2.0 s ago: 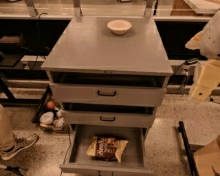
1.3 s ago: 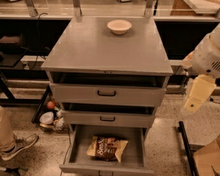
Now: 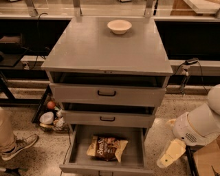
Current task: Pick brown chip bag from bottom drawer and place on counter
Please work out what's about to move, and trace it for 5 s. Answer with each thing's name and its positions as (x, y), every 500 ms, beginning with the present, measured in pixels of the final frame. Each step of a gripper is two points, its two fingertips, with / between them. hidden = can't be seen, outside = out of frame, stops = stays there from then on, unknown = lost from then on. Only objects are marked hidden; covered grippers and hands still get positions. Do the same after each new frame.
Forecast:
robot gripper: (160, 165)/(167, 123) (150, 167)/(162, 129) (139, 165)/(151, 132) (131, 164)/(142, 136) (128, 165)/(139, 139) (122, 164)/(134, 139) (113, 159)/(125, 138) (107, 157)/(120, 138) (106, 157)/(119, 137) (103, 155)/(116, 135) (102, 154)/(113, 134)

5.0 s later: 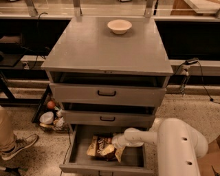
brown chip bag: (107, 148) (107, 148) (106, 148) (105, 148) (105, 148) (106, 147) (109, 147) (109, 148) (116, 148) (117, 146) (123, 142)
robot gripper: (102, 154)/(113, 134) (99, 155)/(110, 135) (97, 156)/(107, 136) (96, 155)/(102, 141) (96, 153)/(100, 145) (98, 151)/(100, 146) (102, 150)/(104, 145) (104, 151)/(106, 145) (112, 151)/(114, 145) (113, 150)/(115, 144) (118, 148)/(121, 142)

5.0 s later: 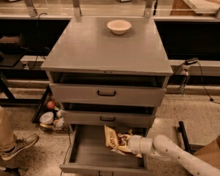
brown chip bag: (123, 142) (129, 137) (134, 133) (138, 127) (147, 115) (156, 104) (160, 98) (160, 89) (160, 72) (156, 54) (146, 42)
robot gripper: (118, 148)/(121, 142) (127, 144)/(129, 135) (133, 141)/(135, 128) (138, 135)/(140, 122) (148, 121)/(150, 111) (155, 111)/(156, 99) (159, 105)/(158, 93) (159, 96)/(158, 85) (157, 79)/(155, 68) (152, 61)/(150, 50) (144, 48)/(143, 39)

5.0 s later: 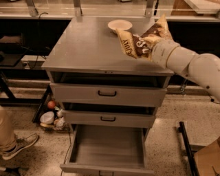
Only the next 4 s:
brown chip bag: (146, 42) (139, 36) (132, 30) (130, 31) (129, 34) (128, 42) (129, 43) (131, 44) (132, 44)
robot gripper: (144, 48)/(143, 39) (138, 41)/(137, 32) (131, 34)/(131, 25) (129, 35)/(130, 23) (126, 41)/(129, 21) (124, 48)/(132, 9) (125, 49)/(133, 6) (133, 51)/(140, 6) (142, 51)/(148, 5)

